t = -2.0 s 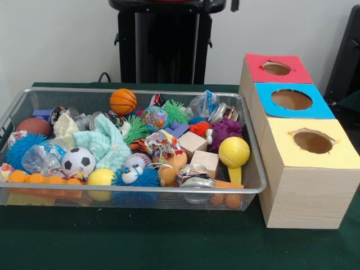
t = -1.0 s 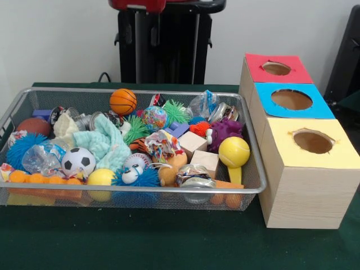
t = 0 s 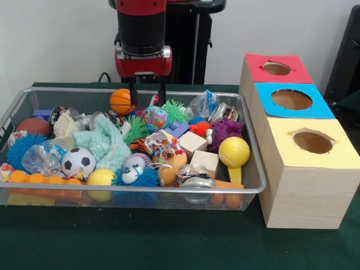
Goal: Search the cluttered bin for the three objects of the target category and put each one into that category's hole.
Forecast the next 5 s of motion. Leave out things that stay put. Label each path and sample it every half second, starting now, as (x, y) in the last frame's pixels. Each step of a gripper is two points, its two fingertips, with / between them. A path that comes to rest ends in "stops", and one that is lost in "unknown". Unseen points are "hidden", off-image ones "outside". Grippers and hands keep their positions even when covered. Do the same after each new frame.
crumpled polka-dot paper: (163, 146) (163, 146) (163, 146) (161, 146) (160, 148) (153, 148) (150, 145) (158, 148) (159, 153) (158, 154) (156, 154)
gripper: (156, 105)/(136, 107) (172, 121)/(152, 124) (183, 134)/(164, 136) (199, 146)/(180, 149) (203, 157)/(183, 161) (199, 159)/(179, 163) (190, 156)/(169, 159) (178, 165)/(156, 167) (169, 175)/(148, 178) (166, 178)/(145, 180) (164, 180)/(146, 182)

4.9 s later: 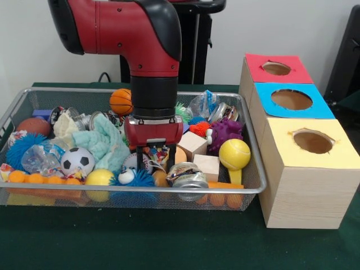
tan plush monkey: (163, 184) (163, 186) (163, 187) (162, 181) (158, 152) (155, 108) (160, 67) (187, 35) (221, 17) (246, 7) (261, 4)
blue spiky ball with eyes: (132, 186) (133, 186) (133, 186) (134, 185) (138, 177) (147, 157) (148, 124) (180, 90) (208, 73) (225, 61) (243, 57)
crumpled polka-dot paper: (156, 154) (155, 154) (155, 154) (156, 149) (162, 130) (171, 129) (176, 124) (184, 123) (186, 128) (184, 131) (184, 131)
gripper: (164, 178)/(144, 181) (153, 182)/(153, 182) (153, 183)/(153, 183) (153, 179)/(153, 179) (149, 141)/(149, 141) (149, 91)/(149, 91) (152, 47)/(152, 47) (185, 16)/(185, 16) (222, 2)/(222, 2) outside outside

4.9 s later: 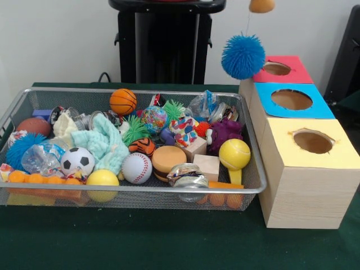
tan plush monkey: (262, 3) (259, 15) (254, 30) (243, 46) (236, 57) (238, 69) (242, 75) (245, 70) (248, 63) (239, 52) (230, 44)
blue spiky ball with eyes: (243, 57) (241, 64) (236, 83) (231, 96) (228, 95) (228, 98) (226, 97) (228, 95) (230, 92) (227, 91) (224, 89)
gripper: outside outside (254, 16)/(254, 16) (239, 31)/(239, 31) (234, 43)/(234, 43) (233, 54)/(233, 54) (242, 64)/(242, 64) (249, 59)/(249, 59) (254, 49)/(254, 49) (245, 39)/(245, 39) (228, 28)/(228, 28)

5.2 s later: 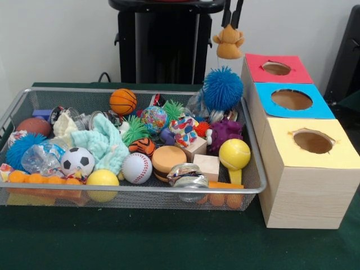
tan plush monkey: (229, 43) (238, 41) (247, 40) (251, 44) (252, 50) (254, 54) (259, 57) (269, 57) (276, 54) (280, 45) (271, 44)
blue spiky ball with eyes: (223, 89) (226, 88) (229, 88) stops
gripper: (226, 27)/(226, 27) (235, 26)/(235, 26) (246, 25)/(246, 25) (251, 29)/(251, 29) (251, 34)/(251, 34) (256, 42)/(256, 42) (264, 45)/(264, 45) (273, 47)/(273, 47) (281, 41)/(281, 41) (283, 33)/(283, 33) (274, 29)/(274, 29)

